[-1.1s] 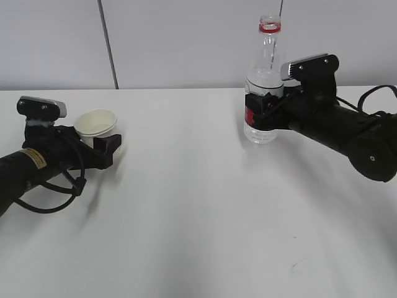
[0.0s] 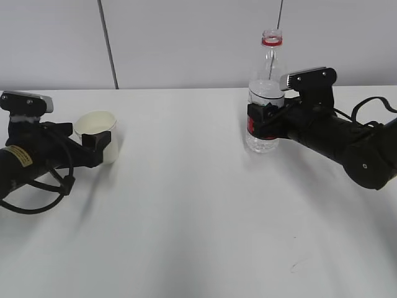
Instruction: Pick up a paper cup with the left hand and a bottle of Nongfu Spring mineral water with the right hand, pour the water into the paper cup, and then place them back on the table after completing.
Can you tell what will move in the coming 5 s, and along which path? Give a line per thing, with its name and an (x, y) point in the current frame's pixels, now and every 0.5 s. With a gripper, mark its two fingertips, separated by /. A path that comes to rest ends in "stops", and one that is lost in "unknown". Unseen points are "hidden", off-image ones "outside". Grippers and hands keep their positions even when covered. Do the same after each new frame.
clear water bottle with red label: (266, 96) (266, 95) (268, 98) (265, 105) (265, 105) stops
robot's left gripper: (79, 131)/(105, 137) (76, 133)/(103, 139) (71, 139)/(99, 146) (70, 137)/(98, 143) (70, 138)/(98, 145) (70, 138)/(98, 145) (70, 139)/(98, 146) (70, 140)/(98, 146) (70, 140)/(98, 146) (70, 141)/(98, 147) (58, 132)/(87, 140)
robot's right gripper: (253, 109)/(273, 104) (253, 109)/(273, 103) (253, 113)/(273, 109) (251, 117)/(271, 113) (247, 120)/(273, 114) (247, 119)/(273, 112) (245, 120)/(271, 113) (243, 122)/(272, 114) (248, 128)/(276, 120) (259, 133)/(288, 123) (276, 134)/(307, 123)

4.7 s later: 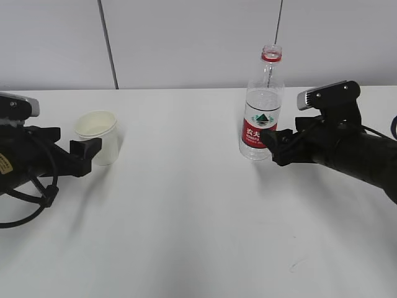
robot's left gripper: (67, 136)/(95, 143) (49, 137)/(79, 144) (2, 177)/(39, 177) outside outside outside outside stops
robot's right gripper: (265, 135)/(295, 125) (286, 134)/(317, 125) (338, 148)/(377, 146) outside outside (393, 202)/outside outside outside stops

